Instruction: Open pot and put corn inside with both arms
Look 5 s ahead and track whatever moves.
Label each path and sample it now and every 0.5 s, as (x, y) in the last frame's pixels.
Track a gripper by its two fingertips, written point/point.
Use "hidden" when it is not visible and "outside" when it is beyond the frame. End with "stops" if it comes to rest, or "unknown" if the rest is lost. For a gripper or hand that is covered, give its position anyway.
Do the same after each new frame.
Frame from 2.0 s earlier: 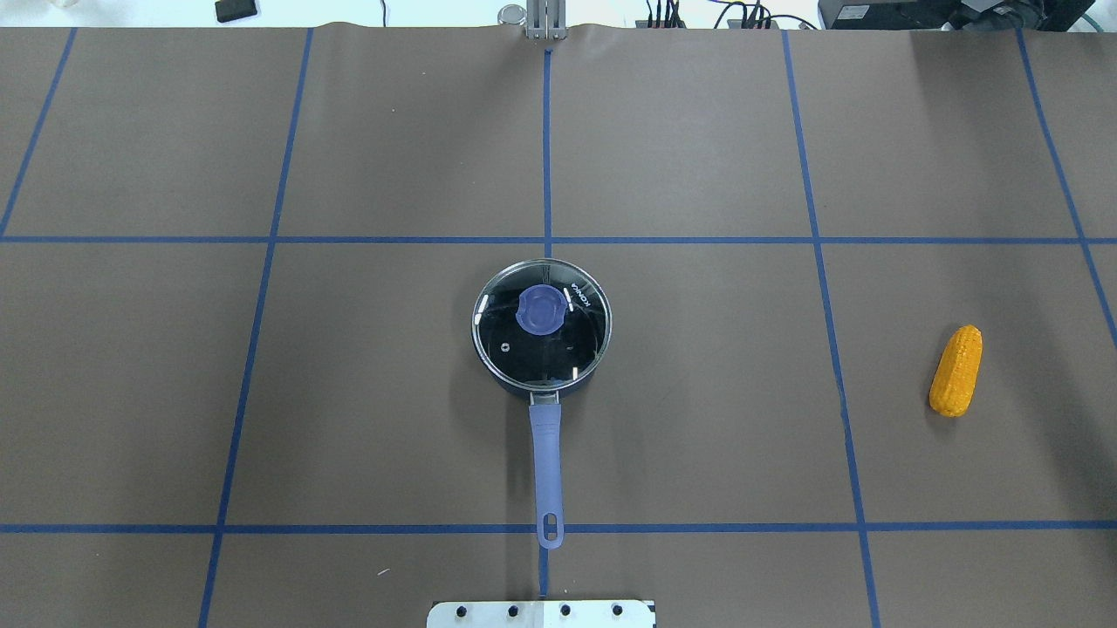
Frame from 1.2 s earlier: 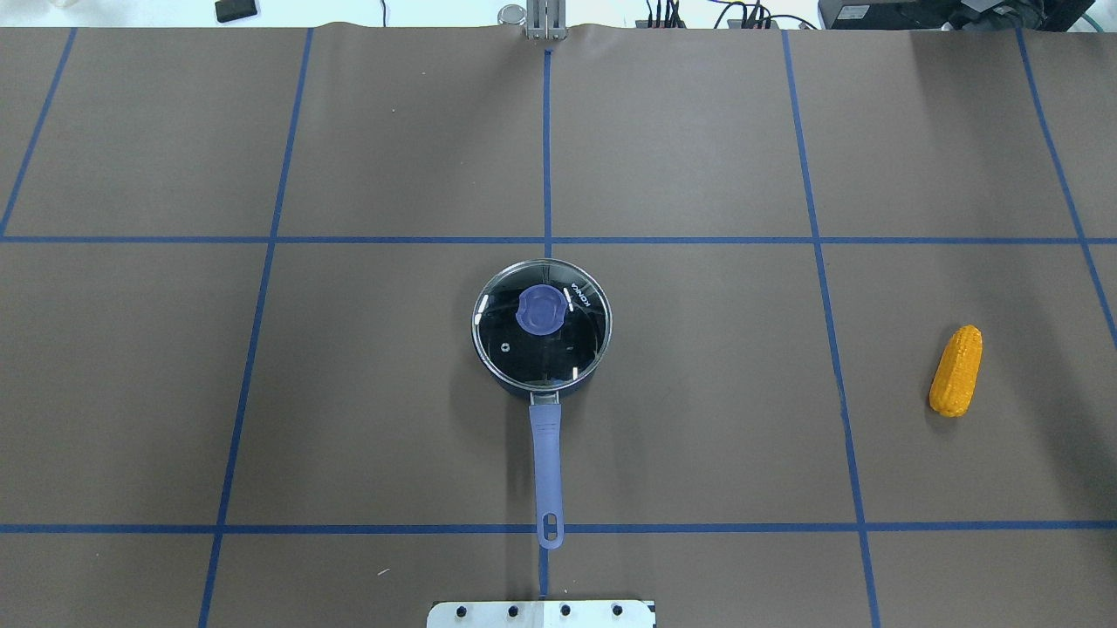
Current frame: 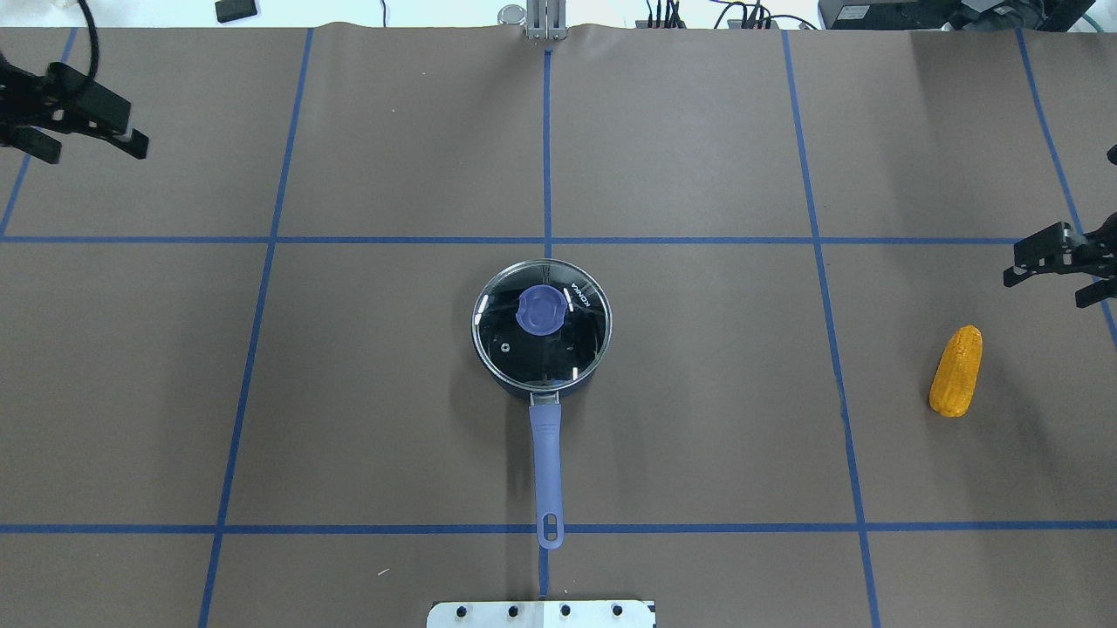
yellow corn cob: (955, 370) (955, 370) (955, 370) (955, 370) (955, 370) (955, 370) (955, 370) (954, 370) (952, 369) (951, 354) (958, 335)
robot's left gripper: (60, 154)/(141, 150) (222, 212)/(305, 202) (337, 240)/(420, 226) (421, 244)/(504, 228) (478, 242)/(560, 227) (495, 254)/(574, 242) (497, 263)/(575, 252) (499, 274)/(576, 264) (498, 276)/(573, 268) (502, 299)/(575, 294) (504, 320)/(576, 318)
robot's right gripper: (1008, 281)/(1076, 299) (961, 305)/(1027, 324) (959, 319)/(1026, 337) (944, 329)/(1011, 345) (928, 338)/(992, 354) (920, 346)/(983, 362) (927, 352)/(988, 367) (934, 357)/(976, 368) (939, 359)/(963, 365) (938, 338)/(961, 345) (946, 324)/(969, 331)

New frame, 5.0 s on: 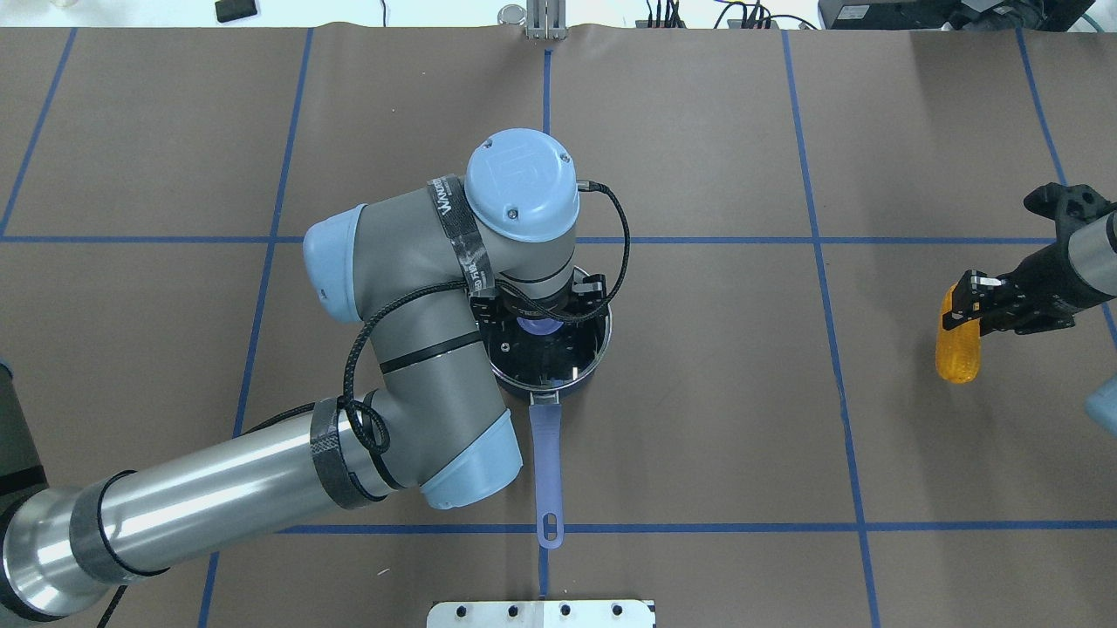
glass lid with blue knob: (543, 324) (543, 324) (543, 324) (529, 316) (459, 297) (337, 272) (254, 273) (214, 288) (179, 314) (148, 334) (138, 339)
yellow corn cob: (958, 333) (962, 328) (964, 327) (942, 309) (881, 278) (766, 274) (661, 322) (589, 379) (559, 374) (556, 351) (551, 330)
robot's left gripper: (504, 320)/(575, 318) (508, 321)/(572, 320) (517, 321)/(564, 321) (517, 313)/(564, 313) (427, 291)/(476, 294) (305, 262)/(351, 273) (213, 262)/(255, 276) (181, 278)/(216, 293) (144, 305)/(179, 320) (109, 327)/(144, 342) (100, 331)/(136, 346)
robot's right gripper: (946, 323)/(969, 331) (950, 319)/(973, 327) (952, 319)/(975, 327) (938, 306)/(961, 314) (872, 255)/(895, 267) (759, 251)/(782, 265) (650, 298)/(675, 312) (583, 356)/(608, 369) (556, 353)/(581, 366) (556, 323)/(580, 336) (551, 305)/(575, 317)

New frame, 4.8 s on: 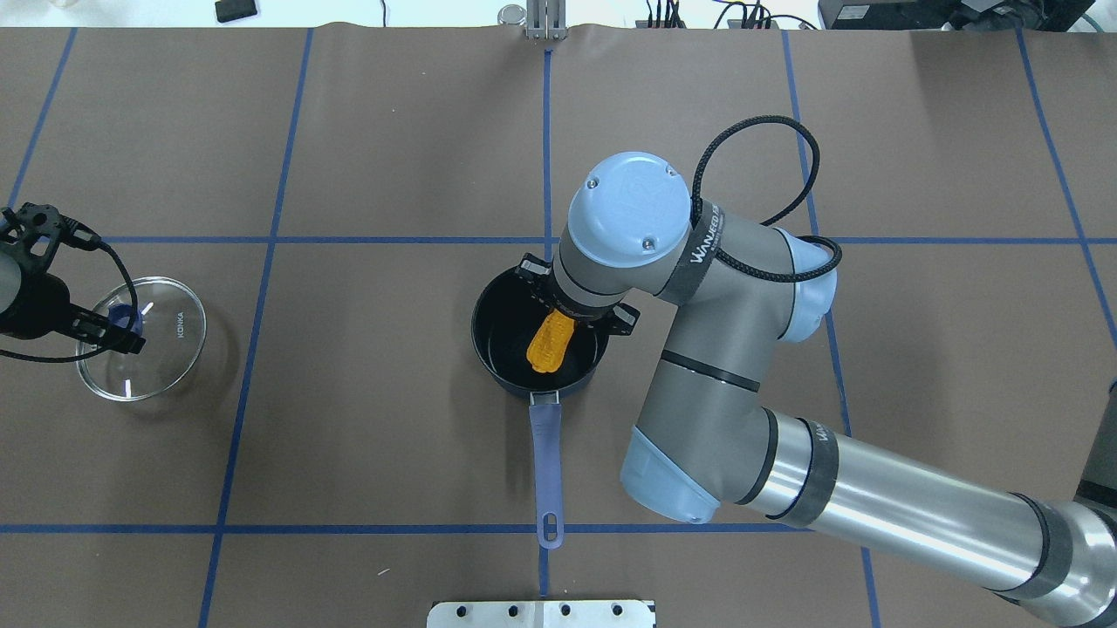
yellow corn cob: (553, 333) (550, 328) (550, 329) (548, 340) (530, 335) stops
robot's left gripper: (103, 330)/(138, 345) (98, 331)/(134, 346) (98, 331)/(134, 346) (98, 331)/(134, 346) (95, 330)/(132, 345) (93, 328)/(132, 344) (82, 315)/(138, 338) outside/(45, 275) outside outside outside
robot's right gripper: (553, 309)/(577, 322) (550, 304)/(574, 317) (549, 305)/(573, 318) (544, 313)/(578, 329) (526, 306)/(591, 333) (526, 306)/(591, 332) (538, 267)/(604, 295) (676, 148)/(746, 169) (851, 118)/(921, 123) (1027, 146)/(1097, 145) outside

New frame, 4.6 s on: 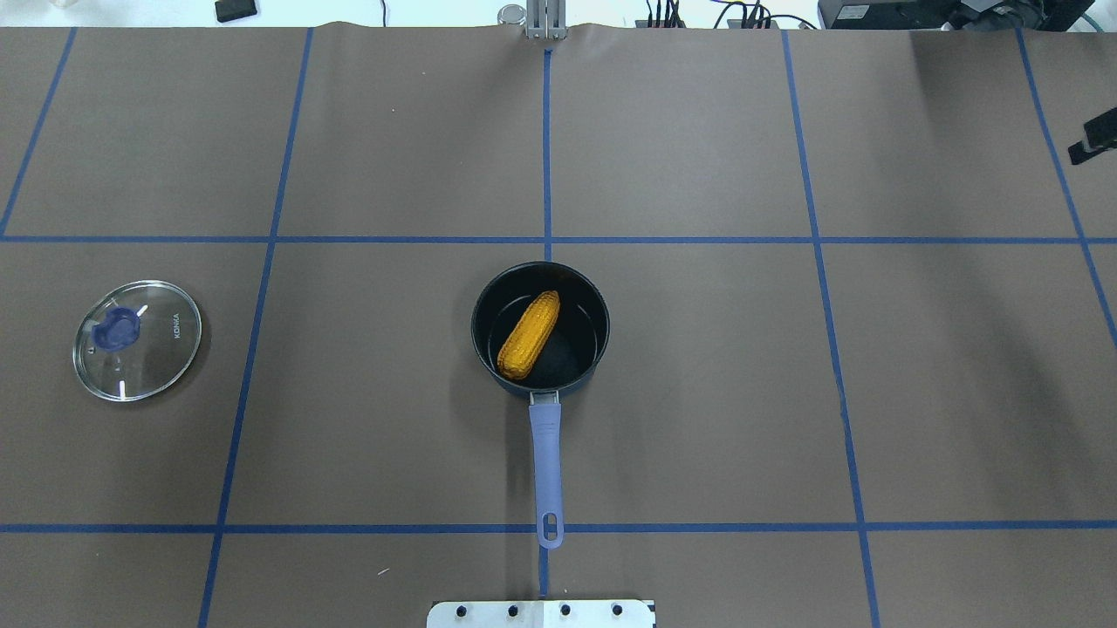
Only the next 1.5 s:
robot's right gripper: (1074, 158)/outside outside outside outside

